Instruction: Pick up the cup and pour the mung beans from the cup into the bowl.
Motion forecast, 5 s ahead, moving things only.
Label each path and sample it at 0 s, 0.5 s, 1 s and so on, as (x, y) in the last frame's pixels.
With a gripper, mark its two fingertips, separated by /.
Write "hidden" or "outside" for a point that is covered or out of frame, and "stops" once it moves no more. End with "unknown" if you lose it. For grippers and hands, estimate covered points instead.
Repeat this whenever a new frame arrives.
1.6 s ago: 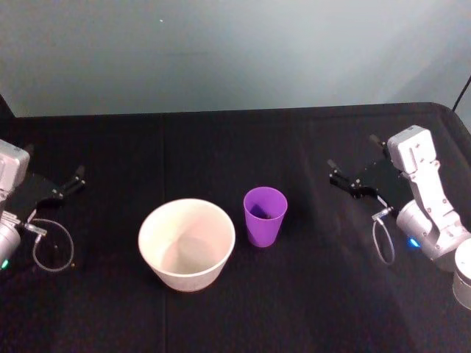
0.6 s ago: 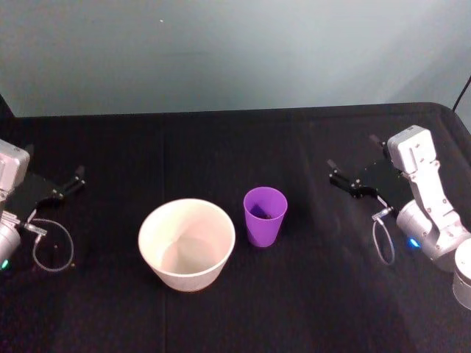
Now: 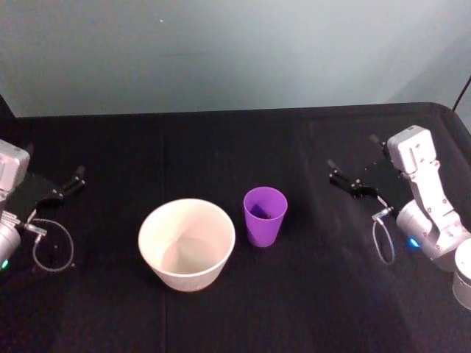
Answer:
robot's right gripper: (331, 167)/(371, 142) (331, 167)/(371, 142) (331, 167)/(371, 142) (331, 167)/(371, 142) (331, 167)/(371, 142) (331, 167)/(371, 142) (331, 167)/(371, 142) (343, 176)/(383, 150) (324, 210)/(355, 181) (293, 232)/(320, 201) (267, 234)/(294, 201)

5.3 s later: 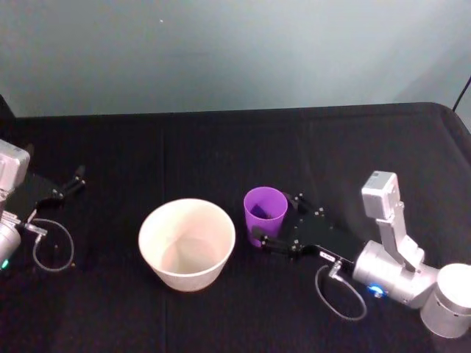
purple plastic cup: (264, 216) (262, 215) (262, 215) (261, 215) (261, 212) (283, 178) (301, 141) (304, 130) (305, 126) stops
mung beans: (263, 229) (261, 228) (261, 228) (261, 228) (262, 225) (280, 193) (297, 159) (300, 149) (300, 145) stops
robot's right gripper: (253, 234)/(279, 201) (238, 225)/(266, 193) (237, 225)/(265, 194) (239, 222)/(262, 196) (241, 218)/(262, 195) (260, 183)/(283, 159) (279, 142)/(304, 120) (281, 123)/(307, 99) stops

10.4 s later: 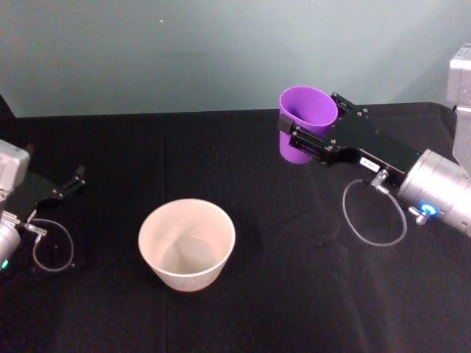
purple plastic cup: (305, 123) (305, 123) (305, 123) (305, 123) (280, 125) (252, 129) (246, 145) (239, 162) (236, 168) (232, 174) (230, 178)
mung beans: (300, 142) (300, 142) (300, 142) (300, 142) (277, 143) (255, 145) (253, 153) (248, 165) (243, 171) (239, 176) (230, 185)
robot's right gripper: (281, 125)/(307, 101) (281, 125)/(307, 101) (281, 125)/(307, 101) (281, 125)/(307, 101) (258, 124)/(282, 99) (229, 138)/(253, 111) (231, 161)/(250, 127) (226, 180)/(236, 143) (227, 184)/(231, 147) (221, 193)/(219, 158) (218, 197)/(213, 165)

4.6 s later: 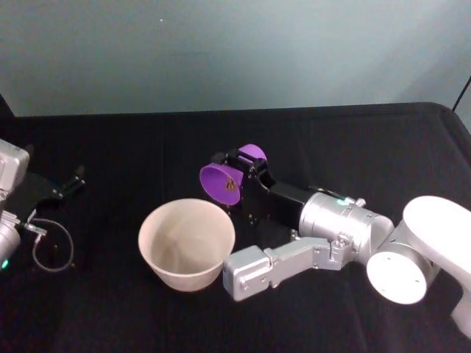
purple plastic cup: (232, 175) (229, 178) (228, 178) (229, 178) (228, 176) (227, 174) (226, 171) (225, 167) (242, 155) (259, 142) (269, 142)
mung beans: (238, 177) (229, 186) (220, 196) (209, 219) (200, 233) (191, 247) (187, 253) stops
robot's right gripper: (221, 193)/(218, 160) (218, 197)/(211, 166) (218, 198)/(208, 170) (220, 198)/(208, 171) (219, 197)/(207, 172) (219, 194)/(205, 171) (219, 187)/(202, 169) (219, 183)/(200, 168) (224, 177)/(209, 157) (246, 156)/(252, 121) (254, 155)/(275, 125)

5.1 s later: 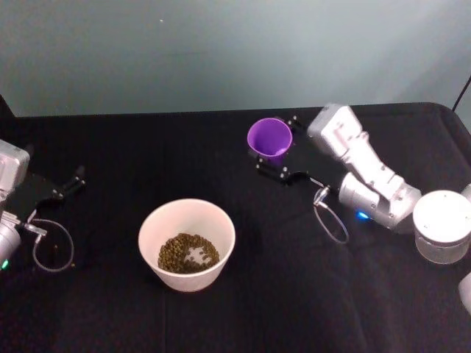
purple plastic cup: (270, 143) (272, 148) (272, 147) (277, 149) (278, 165) (275, 179) (272, 191) (273, 193) (274, 196) stops
robot's right gripper: (254, 155)/(276, 127) (254, 155)/(277, 131) (254, 155)/(277, 130) (257, 152)/(279, 130) (260, 167)/(280, 149) (256, 185)/(276, 164) (254, 198)/(273, 175) (255, 200)/(274, 178) (257, 199)/(276, 178) (254, 203)/(280, 175) (254, 202)/(280, 173)

